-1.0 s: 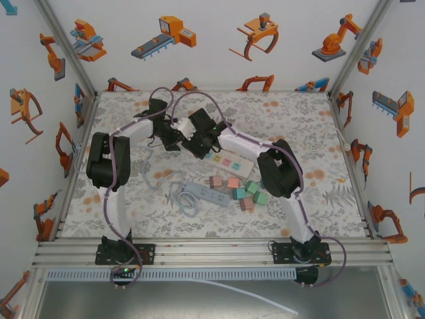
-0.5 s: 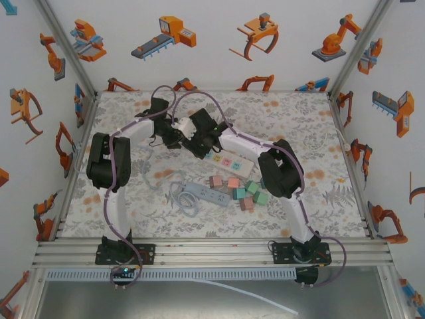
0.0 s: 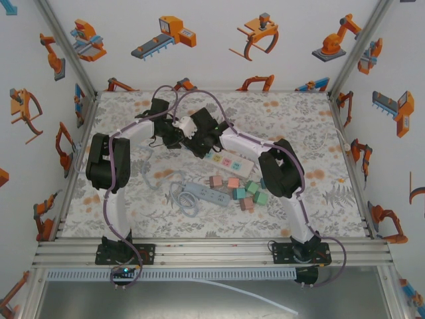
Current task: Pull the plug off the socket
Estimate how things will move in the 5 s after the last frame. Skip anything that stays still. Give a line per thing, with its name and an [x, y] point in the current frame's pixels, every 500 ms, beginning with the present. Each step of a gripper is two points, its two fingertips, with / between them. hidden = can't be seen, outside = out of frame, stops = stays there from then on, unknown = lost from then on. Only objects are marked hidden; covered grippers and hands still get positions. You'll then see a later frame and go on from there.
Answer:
teal cube plug: hidden hidden hidden hidden [214, 119] [241, 146] [236, 193] [232, 213] stops
robot's left gripper: [181, 139]/[187, 136] [181, 139]/[188, 136] [181, 140]/[188, 137] [182, 141]/[190, 138] [177, 132]/[187, 128] [172, 130]/[182, 137] [188, 170]/[189, 197] [195, 182]/[196, 208] [187, 173]/[194, 199] [140, 138]/[164, 145] [108, 142]/[133, 141]
robot's right gripper: [189, 148]/[195, 140] [191, 144]/[195, 138] [192, 143]/[196, 138] [188, 125]/[192, 120] [211, 102]/[217, 99] [245, 136]/[250, 137] [234, 190]/[238, 192] [227, 204]/[233, 205] [233, 194]/[245, 193] [275, 139]/[296, 141] [305, 145]/[324, 152]

